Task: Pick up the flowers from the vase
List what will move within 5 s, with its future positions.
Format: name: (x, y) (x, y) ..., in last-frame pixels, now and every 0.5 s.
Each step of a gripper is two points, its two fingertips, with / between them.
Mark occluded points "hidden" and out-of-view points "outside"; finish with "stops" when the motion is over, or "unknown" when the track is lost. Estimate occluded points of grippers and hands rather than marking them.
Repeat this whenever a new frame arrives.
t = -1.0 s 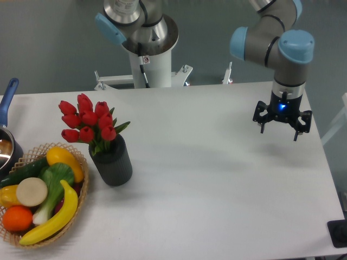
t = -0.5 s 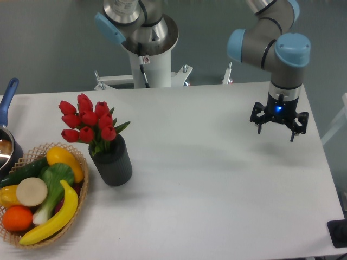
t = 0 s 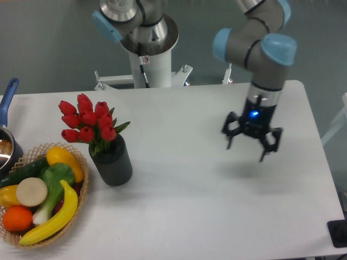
red tulip bouquet: (93, 126) (93, 126) (93, 126) (93, 126) (93, 126) (89, 129) (89, 120) (97, 107) (107, 90) (112, 73) (153, 69)
gripper: (260, 160)/(230, 148) (191, 163)/(164, 145) (142, 137)/(118, 116) (115, 138)/(95, 115) (106, 152)/(88, 127) (97, 150)/(87, 136) (93, 140)/(91, 137) (95, 129)/(92, 126) (104, 115)/(100, 112) (108, 100)/(104, 96) (151, 100)/(145, 96)

